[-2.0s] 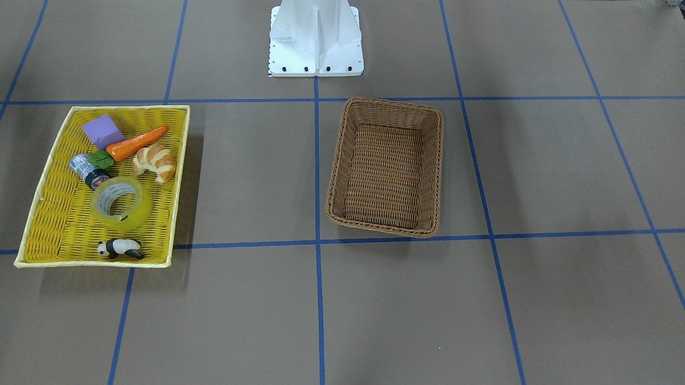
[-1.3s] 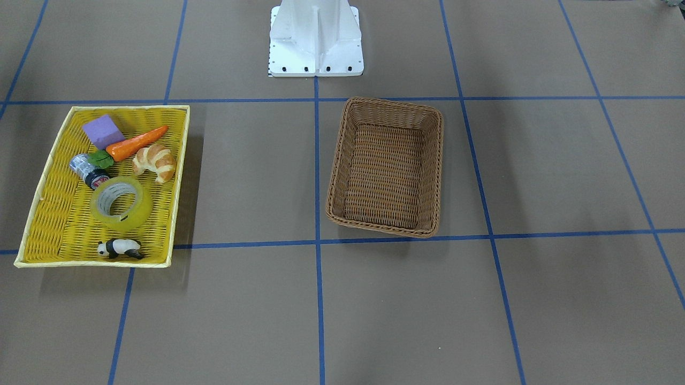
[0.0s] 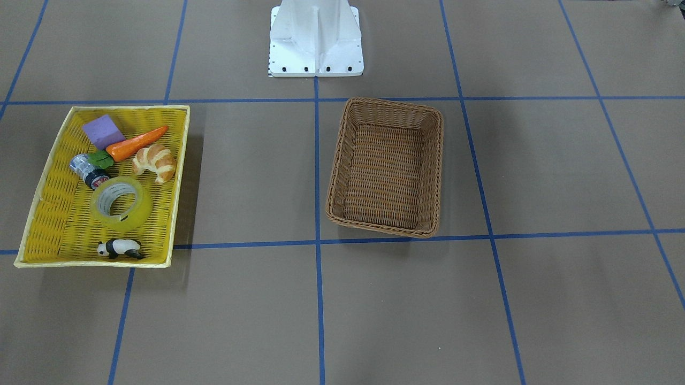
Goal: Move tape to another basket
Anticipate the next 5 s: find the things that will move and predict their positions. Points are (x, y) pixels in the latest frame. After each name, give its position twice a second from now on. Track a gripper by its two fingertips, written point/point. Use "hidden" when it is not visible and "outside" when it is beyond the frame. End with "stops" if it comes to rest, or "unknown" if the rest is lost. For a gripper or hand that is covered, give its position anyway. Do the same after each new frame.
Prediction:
yellow tape roll: (122, 204) (122, 204) (122, 204) (122, 204) (122, 204) (123, 205) (124, 204) (127, 196) (180, 168) (234, 140) (282, 111)
robot's left gripper: outside outside outside outside outside outside outside outside outside (681, 186)/(658, 183) (618, 168)/(603, 163)
robot's right gripper: outside (59, 197)/(9, 216) (99, 191)/(57, 211) (114, 196)/(74, 214) (116, 202)/(77, 219) (112, 207)/(86, 218) (101, 215)/(92, 219) (103, 207)/(93, 213) (164, 196)/(155, 201) (240, 158)/(233, 163) (267, 123)/(262, 128)

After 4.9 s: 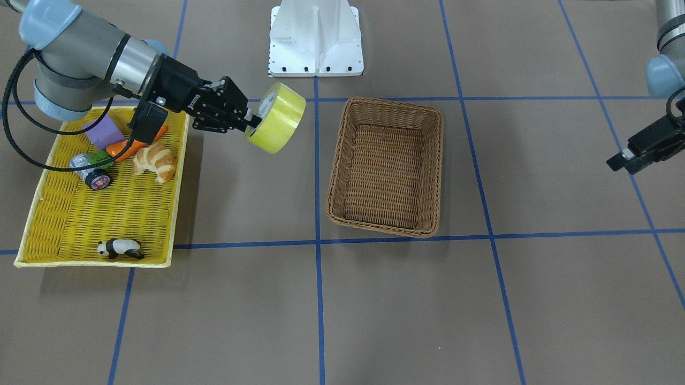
yellow tape roll: (276, 118) (304, 86) (326, 60) (333, 48) (341, 36) (344, 31) stops
robot's left gripper: (628, 171)/(611, 167) (559, 146)/(549, 135) (497, 132)/(491, 103) (451, 110)/(463, 86) (424, 93)/(440, 69) (393, 64)/(406, 37) (364, 47)/(374, 23) (352, 39)/(360, 17) (345, 32)/(350, 15) (345, 31)/(348, 19) (346, 32)/(348, 22)
robot's right gripper: (262, 129)/(256, 135) (297, 92)/(293, 99) (318, 73)/(314, 80) (324, 57)/(321, 65) (335, 44)/(332, 53) stops

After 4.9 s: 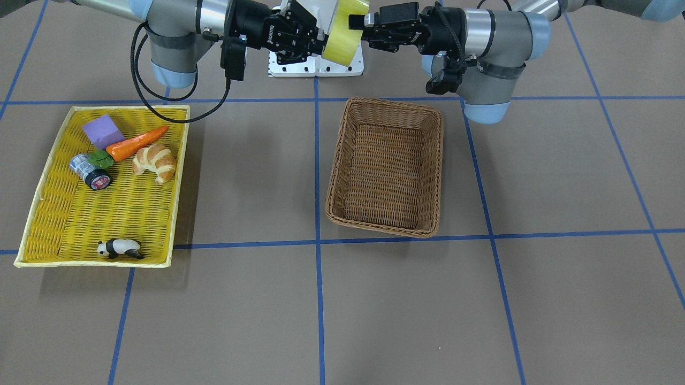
yellow tape roll: (345, 30) (349, 34) (355, 38) (363, 43) (382, 68) (402, 93) (399, 107) (396, 121) (391, 139) (387, 158) (386, 162)
robot's left gripper: (345, 31)/(348, 21) (345, 31)/(348, 23) (346, 30)/(348, 24) (356, 37)/(357, 32) (383, 74)/(383, 68) (390, 88)/(385, 82) (390, 103)/(383, 99) (384, 120)/(375, 118) (371, 145)/(363, 144) (373, 162)/(364, 161) (405, 169)/(371, 164)
robot's right gripper: (338, 45)/(334, 53) (339, 39)/(332, 57) (336, 31)/(326, 60) (302, 49)/(289, 82) (235, 111)/(215, 142) (152, 182)/(116, 209) (48, 223)/outside outside outside outside outside

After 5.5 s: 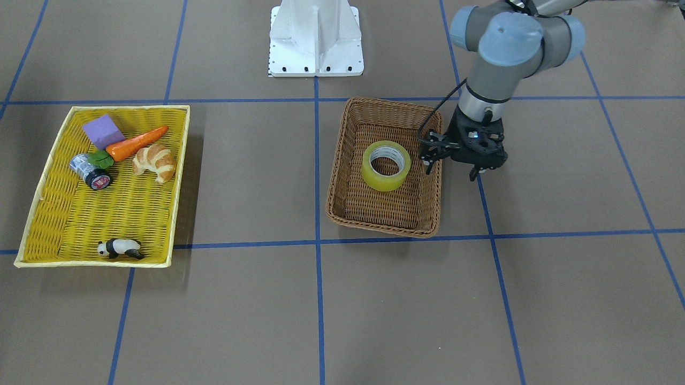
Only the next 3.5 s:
robot's left gripper: (468, 179)/(427, 173) (598, 187)/(553, 181) outside outside outside outside stops

